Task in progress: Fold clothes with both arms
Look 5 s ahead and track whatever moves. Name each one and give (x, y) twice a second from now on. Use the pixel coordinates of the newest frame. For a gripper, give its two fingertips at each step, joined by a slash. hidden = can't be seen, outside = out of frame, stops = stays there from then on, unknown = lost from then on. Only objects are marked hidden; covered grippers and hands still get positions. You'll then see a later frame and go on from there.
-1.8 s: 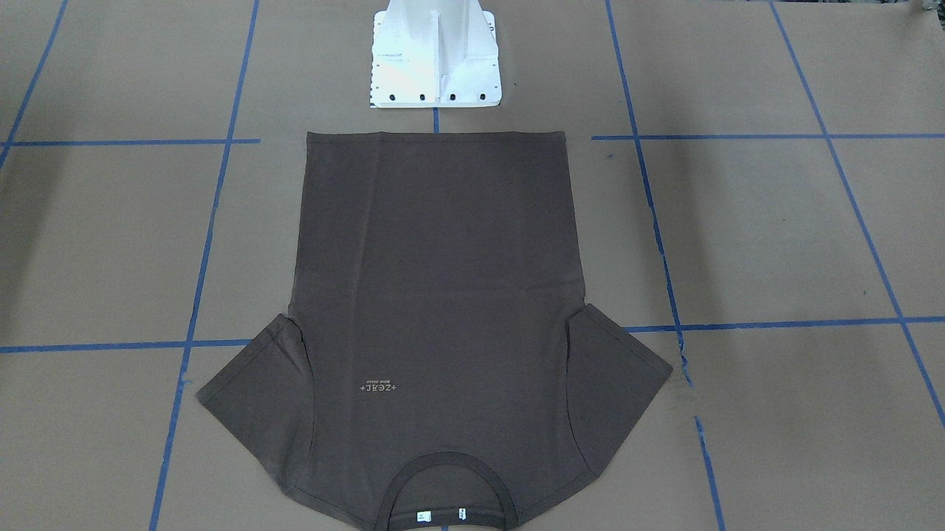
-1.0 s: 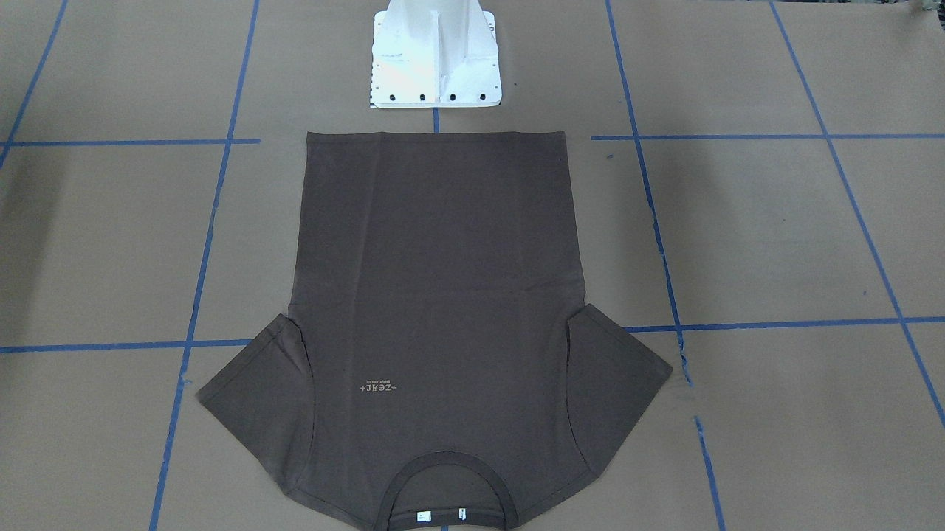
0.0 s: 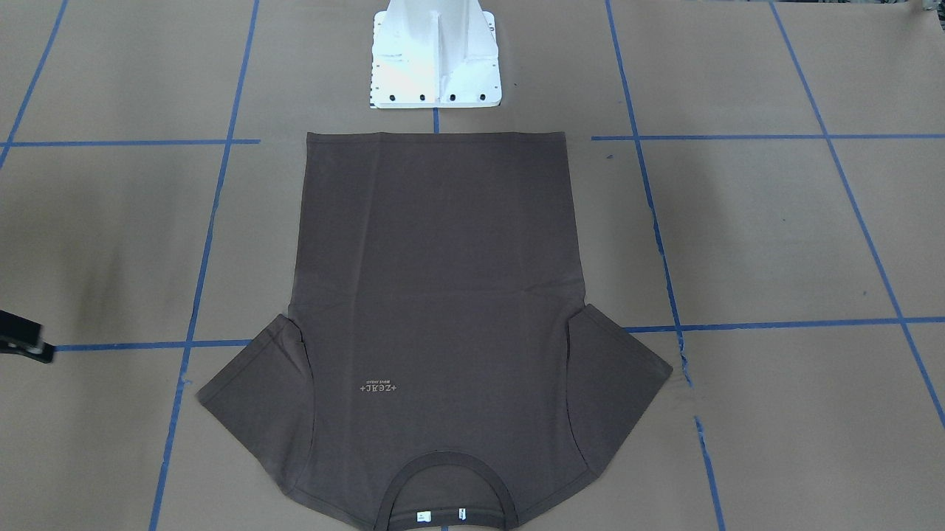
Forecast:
robot's left gripper: outside outside outside outside outside outside outside outside outside outside outside/(944, 285)
robot's right gripper: (53, 356)/outside (207, 396)/(144, 404) (231, 400)/(171, 407) (240, 394)/(182, 401) (237, 392)/(185, 398) (228, 394)/(199, 398) (228, 399)/(225, 400) (268, 399)/(266, 400) (341, 389)/(339, 390) (370, 382)/(366, 383) (374, 378)/(328, 390)

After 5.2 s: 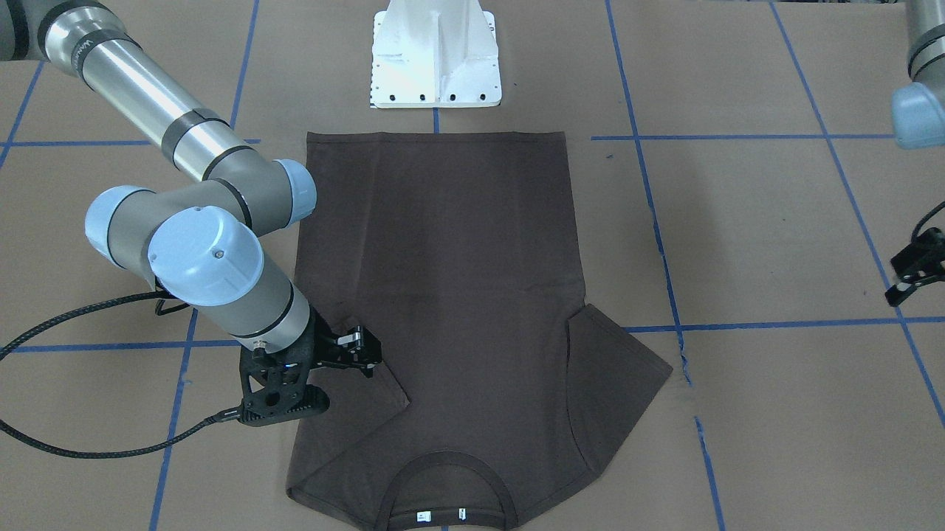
robot's left gripper: outside/(895, 302) (769, 336)/(711, 333) (701, 364)/(649, 367) (686, 368)/(636, 370) (679, 364)/(632, 367) (679, 365)/(635, 367) (675, 367)/(637, 369) (668, 371)/(643, 373) (645, 373)/(643, 373) (598, 380)/(596, 380) (532, 377)/(531, 377)
robot's right gripper: (366, 373)/(311, 385) (301, 334)/(238, 339) (265, 312)/(200, 316) (267, 311)/(202, 315) stops

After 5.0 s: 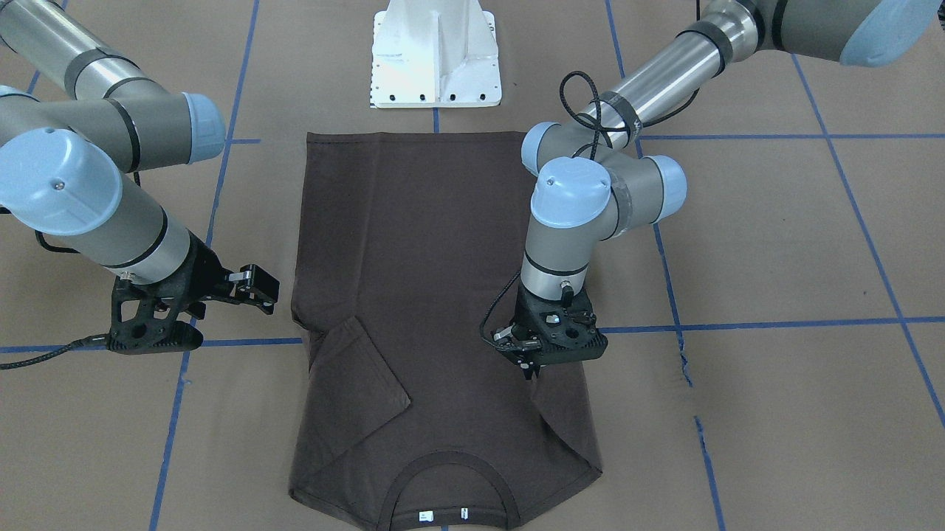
robot's left gripper: (531, 376)/(529, 376) (505, 371)/(503, 372) (514, 371)/(485, 374) (530, 343)/(473, 344) (585, 279)/(528, 275) (599, 255)/(543, 250) (600, 254)/(544, 249) (600, 254)/(544, 249) (600, 253)/(544, 248) (606, 252)/(550, 248) (606, 194)/(558, 197)
robot's right gripper: (270, 308)/(207, 313) (269, 308)/(206, 313) (271, 307)/(209, 312) (285, 288)/(226, 292) (312, 210)/(260, 207) (344, 152)/(299, 148) (342, 140)/(299, 136) (338, 140)/(297, 136) (323, 140)/(314, 139) (318, 141)/(317, 141) (324, 138)/(323, 138)

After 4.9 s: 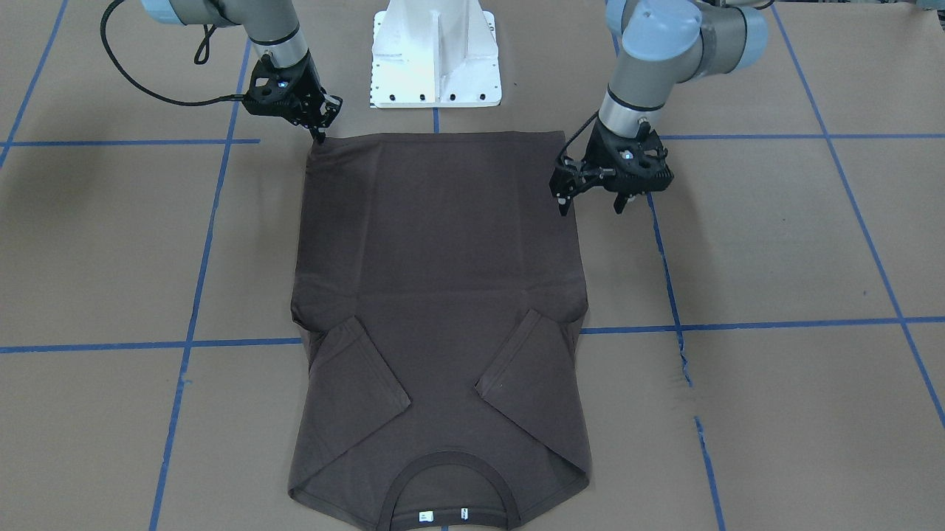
dark brown T-shirt: (439, 333) (439, 333) (439, 333) (439, 333) (439, 333) (439, 332) (441, 329) (443, 313) (442, 270) (437, 234) (440, 261)
robot's left gripper: (613, 214)/(563, 215) (581, 151)/(539, 159) (576, 136)/(538, 146) (575, 129)/(538, 140) (571, 130)/(540, 139) (564, 135)/(547, 140) (555, 137)/(554, 138) (553, 113)/(551, 114) (534, 57)/(533, 57) (527, 32)/(525, 32) (540, 79)/(538, 79)
robot's right gripper: (322, 140)/(321, 140) (332, 134)/(331, 134) (335, 135)/(334, 135) (335, 136)/(334, 136) (334, 136)/(333, 136) (333, 137)/(332, 137) (330, 139)/(329, 139) (312, 126)/(311, 126) (295, 64)/(294, 65) (289, 56)/(288, 56) (289, 124)/(287, 124)

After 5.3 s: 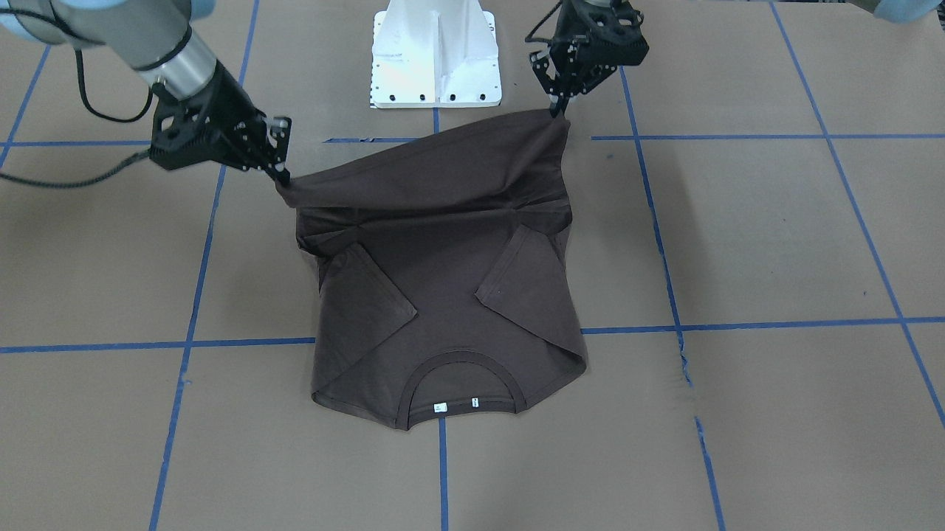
dark brown T-shirt: (442, 277) (440, 301) (440, 309) stops
robot's left gripper: (557, 120)/(555, 120) (579, 203)/(577, 203) (603, 280)/(602, 280) (600, 318)/(598, 318) (604, 332)/(603, 332) (604, 334)/(599, 335) (621, 331)/(579, 338) (619, 318)/(562, 324) (615, 311)/(558, 317) stops
robot's right gripper: (287, 184)/(285, 184) (284, 268)/(283, 268) (282, 330)/(281, 330) (295, 355)/(294, 355) (298, 374)/(297, 374) (296, 376)/(295, 376) (313, 372)/(275, 373) (319, 292)/(267, 294) (325, 250)/(276, 251) (331, 244)/(286, 245) (322, 245)/(300, 246)

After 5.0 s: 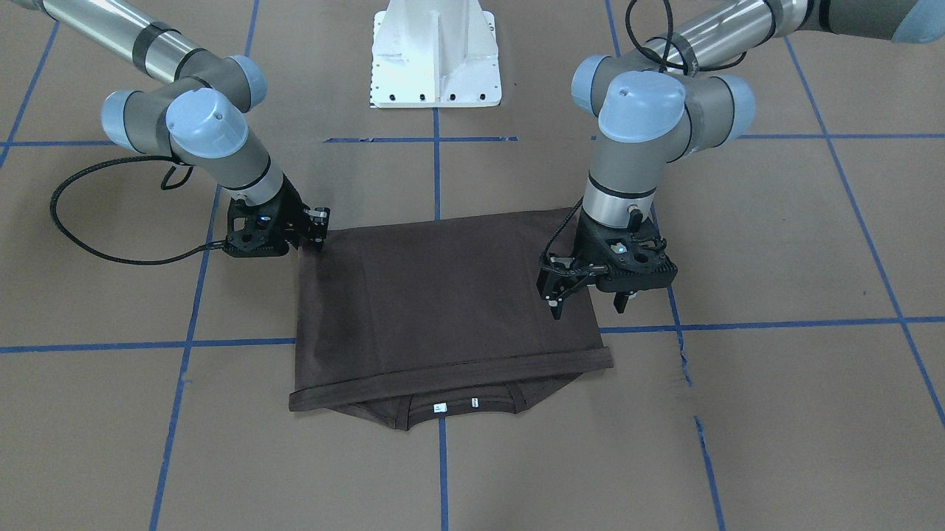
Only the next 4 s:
dark brown T-shirt: (440, 313) (411, 287) (383, 261) (368, 236) (354, 212) (343, 193) (343, 194) (346, 197) (349, 200)
robot's left gripper: (615, 311)/(557, 316) (614, 311)/(556, 316) (605, 307)/(547, 311) (589, 296)/(533, 299) (561, 231)/(512, 236) (514, 171)/(474, 182) (502, 168)/(470, 178) (487, 177)/(483, 178) (492, 187)/(492, 187)
robot's right gripper: (321, 245)/(301, 246) (303, 238)/(302, 238) (282, 157)/(281, 157) (279, 66)/(277, 66) (301, 77)/(262, 81) (316, 100)/(271, 108) stops

